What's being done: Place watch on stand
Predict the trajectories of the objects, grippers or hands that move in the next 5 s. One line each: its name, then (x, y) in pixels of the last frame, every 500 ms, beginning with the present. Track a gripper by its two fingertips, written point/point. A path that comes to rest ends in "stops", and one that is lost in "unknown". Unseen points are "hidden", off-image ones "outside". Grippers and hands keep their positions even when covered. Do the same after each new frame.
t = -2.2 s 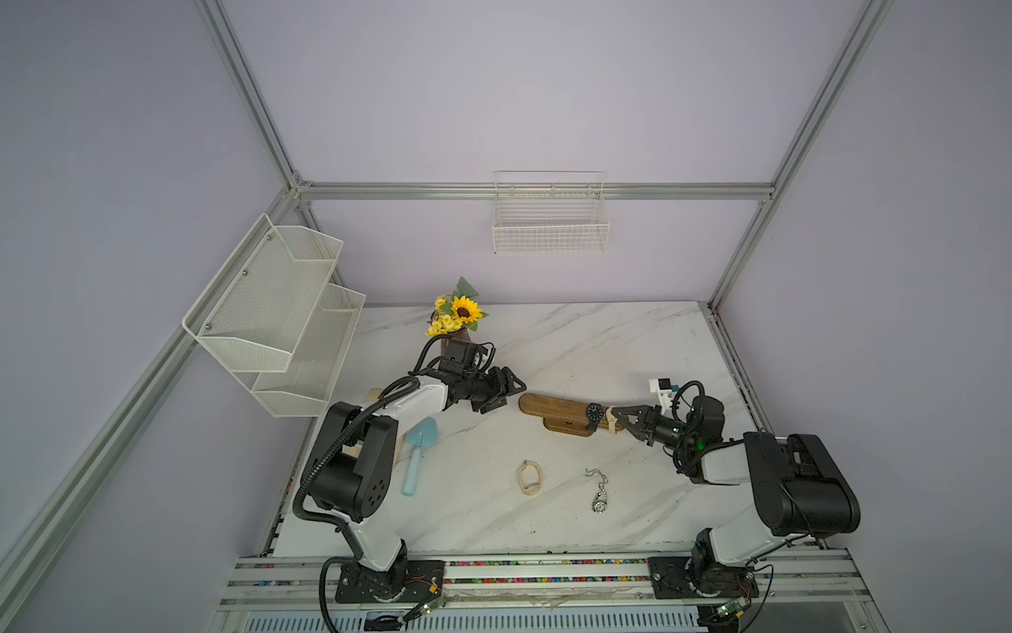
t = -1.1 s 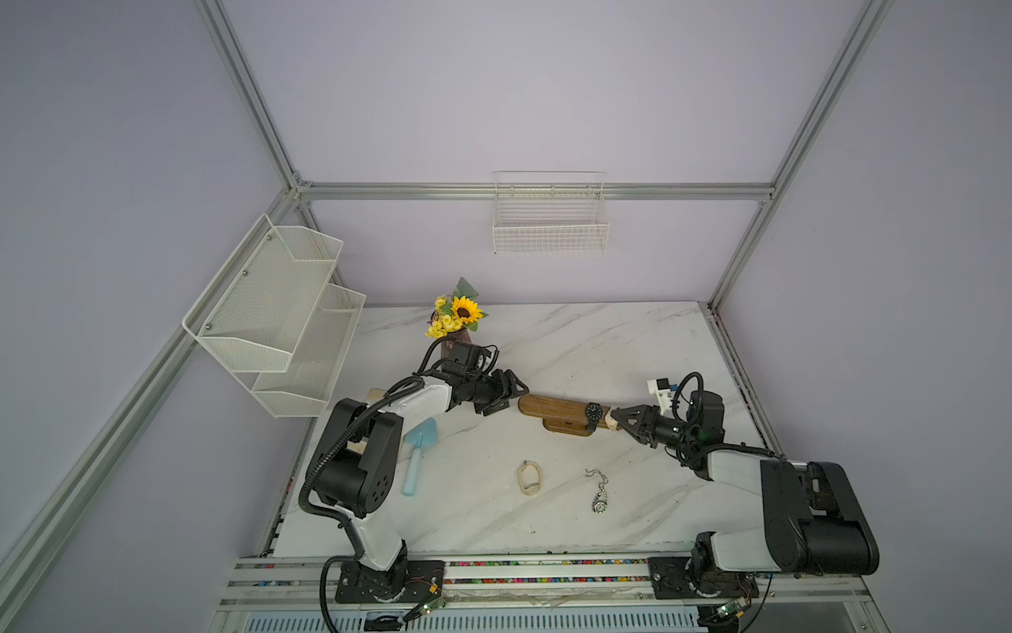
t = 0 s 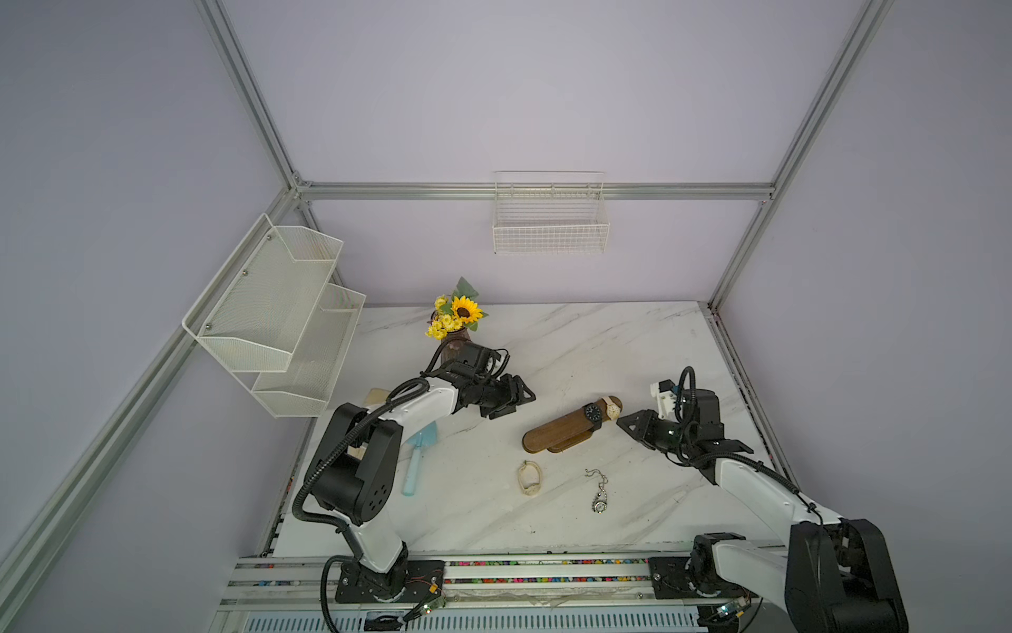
robot's left gripper: (517, 407)/(535, 397) (528, 405)/(541, 400) (555, 434)/(568, 433) (548, 456)/(560, 456) (541, 461)/(554, 461) (526, 457)/(540, 458) (525, 425)/(539, 426) (505, 430)/(520, 431) (458, 447)/(486, 434) stops
robot's right gripper: (618, 421)/(624, 425) (616, 422)/(617, 422) (615, 430)/(616, 430) (615, 418)/(616, 418) (615, 415)/(616, 415) (617, 416)/(619, 416) (616, 445)/(619, 446) (574, 470)/(583, 468) (528, 473)/(540, 461) (522, 495)/(530, 478) (524, 498)/(529, 486)

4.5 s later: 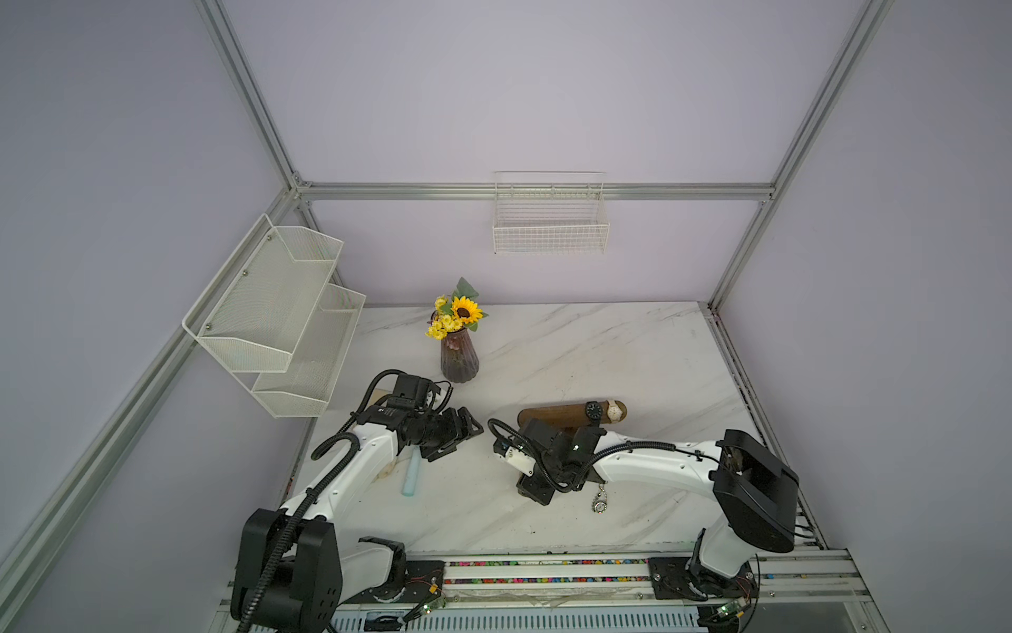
robot's left gripper: (457, 446)/(482, 430) (457, 447)/(481, 430) (460, 446)/(482, 429) (464, 445)/(485, 428) (479, 417)/(493, 401) (507, 410)/(518, 395) (518, 403)/(525, 390) (518, 421)/(525, 406) (521, 420)/(528, 405) (525, 408)/(528, 397) (527, 402)/(529, 392)
robot's right gripper: (521, 494)/(529, 477) (524, 498)/(529, 486) (528, 500)/(533, 490) (526, 491)/(528, 487) (513, 426)/(515, 423) (507, 424)/(509, 422) (508, 420)/(510, 418) (515, 408)/(517, 407) (516, 412)/(517, 411) stops

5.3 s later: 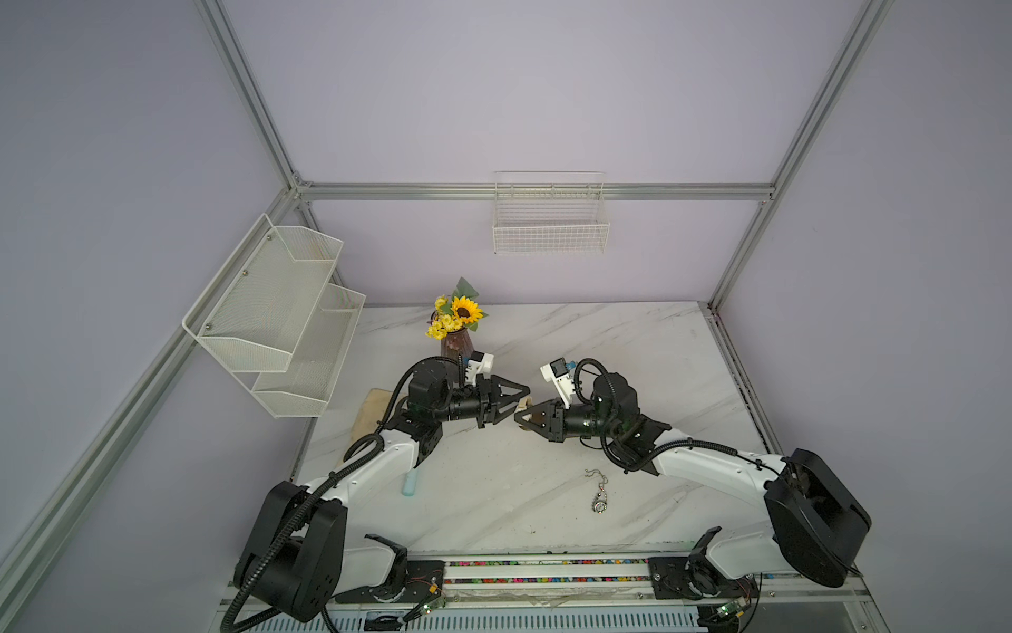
robot's right gripper: (516, 415)/(518, 414) (517, 410)/(519, 409) (516, 400)/(517, 400) (523, 386)/(523, 387) (521, 388)/(521, 390) (520, 388)/(520, 390) (518, 384)/(518, 387) (517, 382)/(517, 385) (515, 376)/(514, 380) (517, 381)/(515, 390) (517, 391)/(517, 400)

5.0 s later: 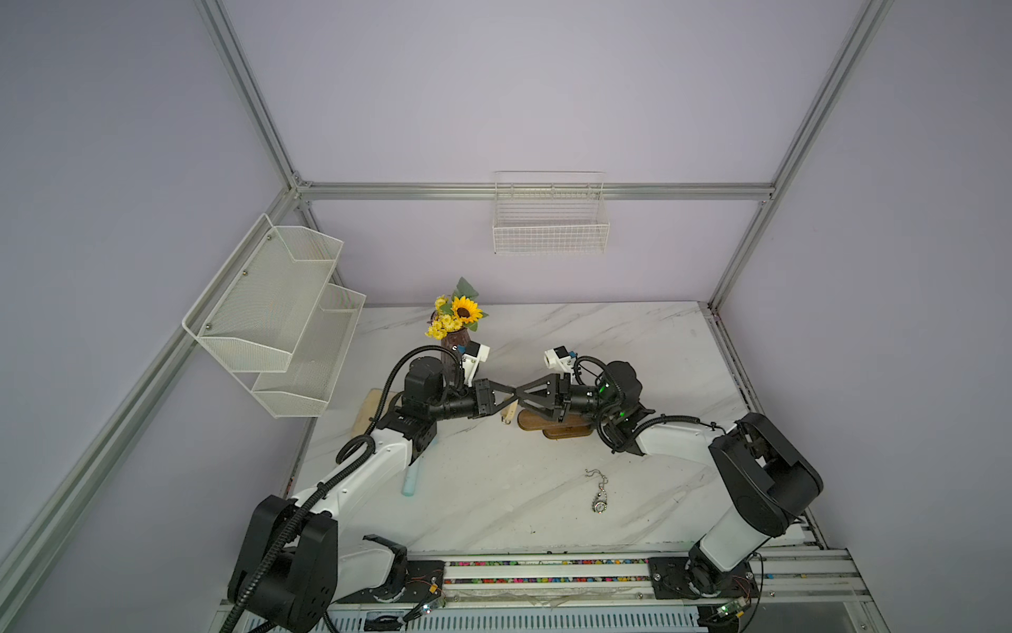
beige watch: (511, 410) (516, 411) (523, 405) stops
robot's right gripper: (517, 391)/(517, 400) (514, 390)/(513, 399) (518, 388)/(517, 393) (521, 392)/(521, 395) (522, 396)/(523, 397) (524, 403)/(525, 403) (516, 411)/(516, 411) (513, 413)/(513, 412) stops

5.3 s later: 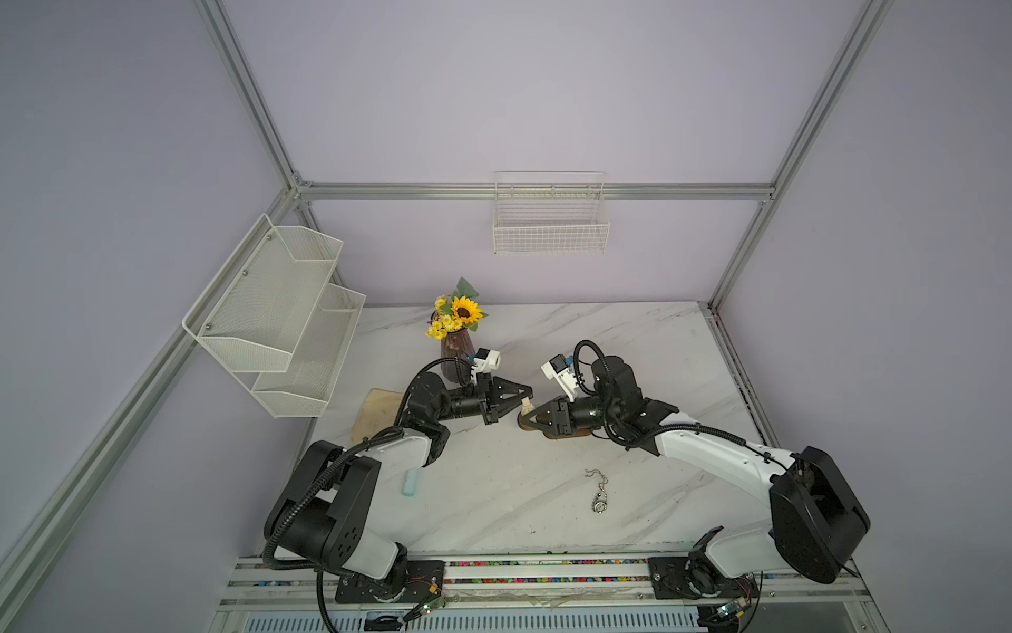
beige watch: (527, 407) (526, 409) (525, 411) (519, 422) (517, 427) (517, 423) (518, 420) stops
robot's left gripper: (531, 393)/(531, 391) (531, 394)/(530, 391) (529, 396)/(529, 393) (522, 410)/(523, 406) (518, 420)/(519, 417) (518, 414)/(519, 411) (520, 413)/(520, 411) (523, 413)/(523, 410) stops
robot's right gripper: (523, 421)/(529, 418) (525, 424)/(530, 421) (526, 425)/(530, 423) (514, 442)/(517, 442) (514, 443)/(522, 444) (517, 439)/(528, 441) (540, 410)/(550, 411) (542, 415)/(550, 416) (558, 404)/(560, 404) (568, 411)/(569, 410) (567, 409)/(568, 409)

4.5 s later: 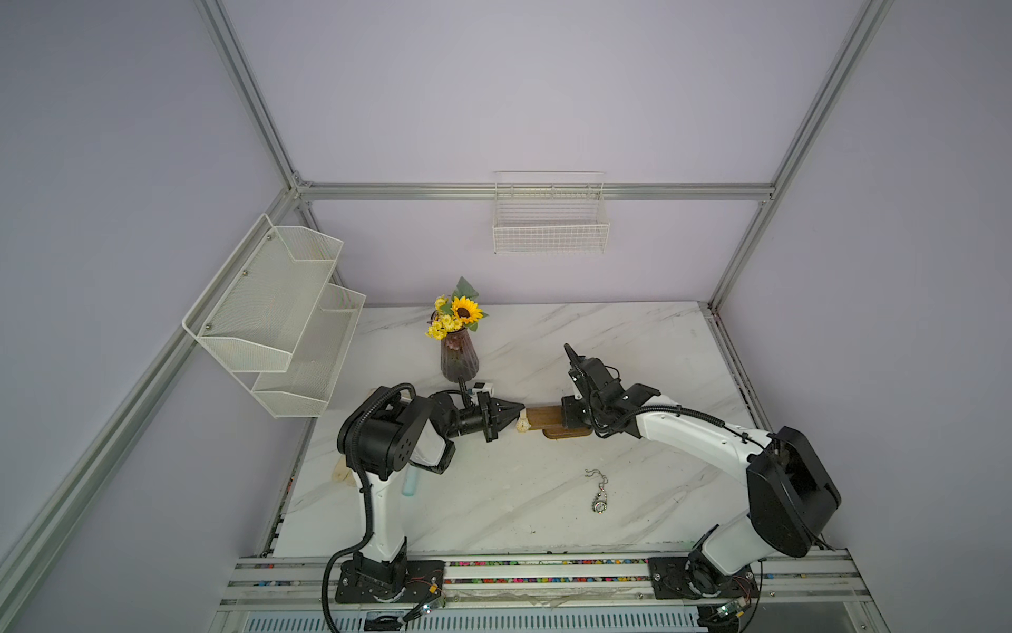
beige watch: (523, 419) (523, 418) (532, 419) (536, 419) (538, 418) (538, 414) stops
robot's left gripper: (524, 410)/(524, 408) (526, 408)/(526, 406) (537, 408)/(537, 405) (535, 409)/(535, 407) (538, 403)/(538, 401) (539, 400)/(539, 399) (540, 400)/(540, 400) (543, 394)/(543, 393) (542, 399)/(543, 398) (543, 395)/(544, 388) (538, 396)/(542, 381)

